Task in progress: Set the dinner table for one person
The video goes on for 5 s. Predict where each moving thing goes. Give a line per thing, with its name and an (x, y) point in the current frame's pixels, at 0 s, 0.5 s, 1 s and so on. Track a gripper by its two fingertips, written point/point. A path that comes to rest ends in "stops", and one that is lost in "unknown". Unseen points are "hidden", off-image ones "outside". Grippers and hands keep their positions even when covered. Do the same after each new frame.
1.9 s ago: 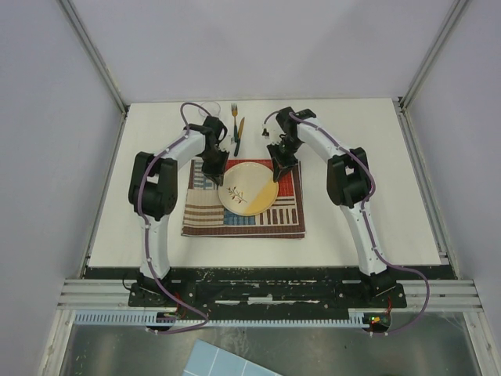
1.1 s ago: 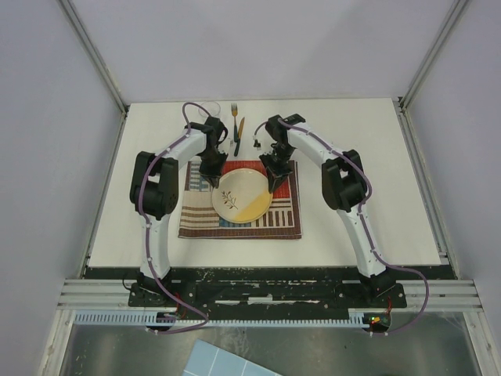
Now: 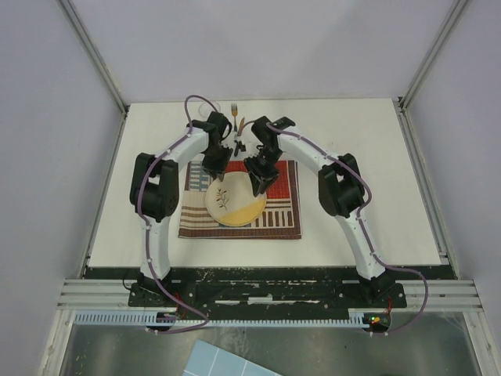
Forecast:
robot's left gripper: (217, 178)/(223, 180) (212, 178)/(218, 180) (211, 189)/(217, 191) (211, 192)/(218, 194) (209, 191)/(216, 193) (203, 191)/(210, 192) (198, 191)/(204, 193) (199, 194)/(206, 195) (204, 195)/(204, 195) stops
robot's right gripper: (255, 195)/(261, 193) (260, 185)/(266, 183) (263, 188)/(268, 186) (259, 188)/(264, 187) (259, 188)/(264, 187) (259, 188)/(264, 187) (258, 188)/(264, 187) (258, 188)/(263, 187) (256, 190)/(262, 189) (257, 191)/(258, 191) (259, 192)/(259, 192)

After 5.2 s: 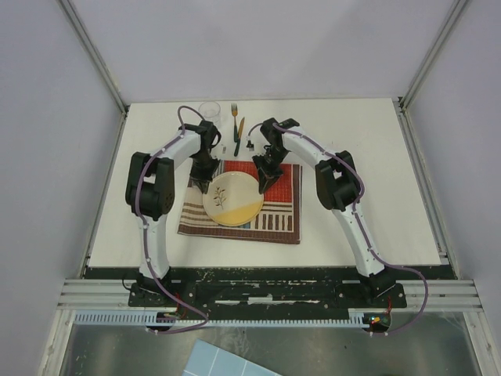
cream and yellow plate: (233, 198) (234, 198) (235, 196) (237, 194) (238, 196) (238, 196) (239, 197) (244, 196) (250, 196) stops
robot's left gripper: (207, 192)/(207, 192) (209, 191)/(209, 191) (210, 189)/(210, 189) (213, 183)/(213, 183) (217, 183)/(217, 183) (217, 183)/(217, 183) (217, 183)/(217, 183) (219, 183)/(219, 183) (229, 177)/(229, 178) (219, 169)/(219, 169) (203, 178)/(203, 178)
robot's right gripper: (260, 193)/(260, 193) (262, 193)/(262, 193) (263, 192)/(263, 192) (265, 191)/(265, 191) (268, 197)/(268, 197) (268, 197)/(268, 197) (268, 198)/(268, 198) (269, 201)/(269, 201) (261, 203)/(262, 203) (278, 182)/(278, 182) (287, 185)/(287, 185)

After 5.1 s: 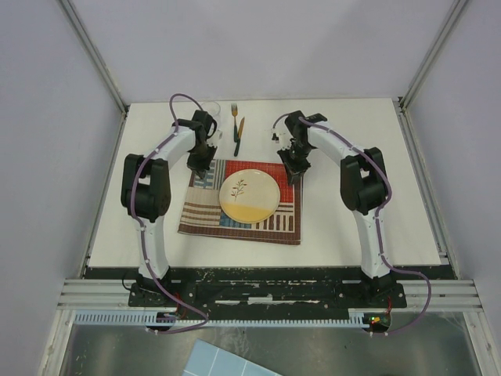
robot's left gripper: (203, 177)/(203, 177) (202, 180)/(202, 180) (202, 183)/(202, 183) (202, 183)/(202, 183) (202, 184)/(202, 184) (202, 184)/(202, 184) (206, 181)/(207, 181) (214, 183)/(216, 183) (216, 184)/(218, 184) stops
robot's right gripper: (290, 185)/(290, 185) (294, 183)/(294, 183) (295, 183)/(295, 183) (296, 182)/(296, 182) (297, 178)/(297, 178) (296, 175)/(296, 175) (281, 166)/(284, 166) (277, 179)/(279, 179) (277, 182)/(280, 182) (276, 187)/(280, 187) (276, 189)/(276, 189)

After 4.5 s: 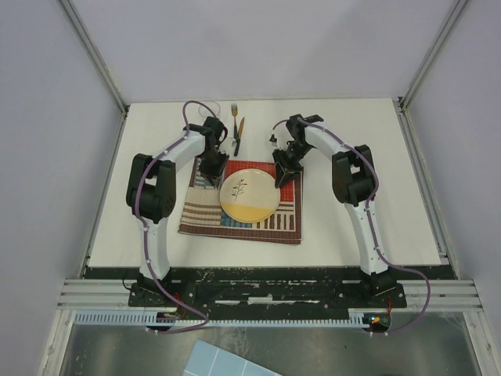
robot's left gripper: (215, 185)/(218, 186) (215, 186)/(218, 187) (217, 188)/(220, 189) (215, 190)/(220, 191) (219, 186)/(224, 188) (219, 192)/(223, 193) (221, 196)/(223, 196) (221, 195)/(221, 195) (219, 197)/(219, 197) stops

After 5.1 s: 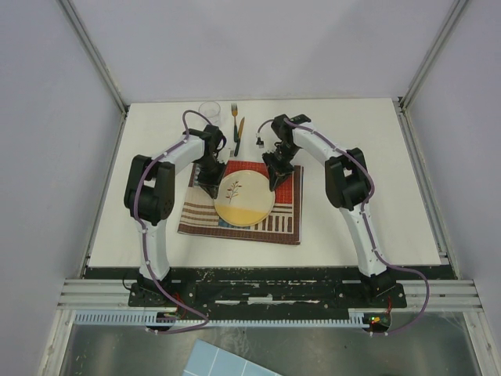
clear drinking glass: (210, 115) (210, 115) (210, 115) (210, 115) (210, 115) (210, 115) (210, 115) (211, 117) (210, 121) (212, 123) (219, 131)
robot's left gripper: (215, 197)/(216, 197) (214, 196)/(216, 197) (209, 182)/(217, 185) (194, 118)/(206, 121) (196, 123)/(209, 126) (193, 117)/(203, 119) (190, 102)/(202, 103) (193, 117)/(205, 118) (196, 117)/(202, 117) (201, 118)/(201, 118) (204, 122)/(204, 122)
robot's right gripper: (271, 190)/(272, 190) (268, 192)/(271, 192) (279, 173)/(284, 171) (295, 166)/(300, 164) (297, 170)/(302, 169) (297, 174)/(302, 173) stops

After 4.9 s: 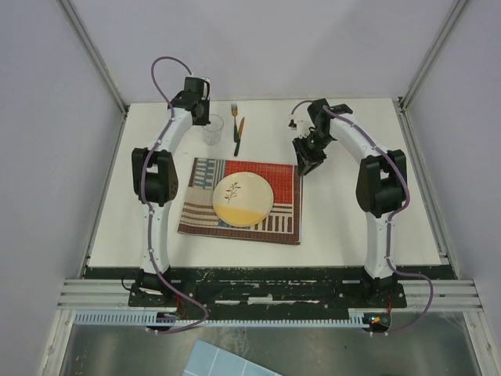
clear drinking glass: (212, 129) (235, 136) (260, 146) (279, 163) (288, 174) (288, 176) (288, 175) (287, 173) stops
robot's left gripper: (203, 122)/(203, 122) (210, 118)/(210, 118) (259, 139)/(259, 139) (273, 154)/(273, 154) (282, 166)/(282, 166) (281, 165)/(281, 165) (280, 164)/(280, 164) (279, 161)/(279, 161) (273, 160)/(280, 164) (271, 150)/(282, 156) (251, 125)/(264, 131)
robot's right gripper: (299, 175)/(303, 174) (306, 172)/(309, 172) (318, 169)/(321, 168) stops

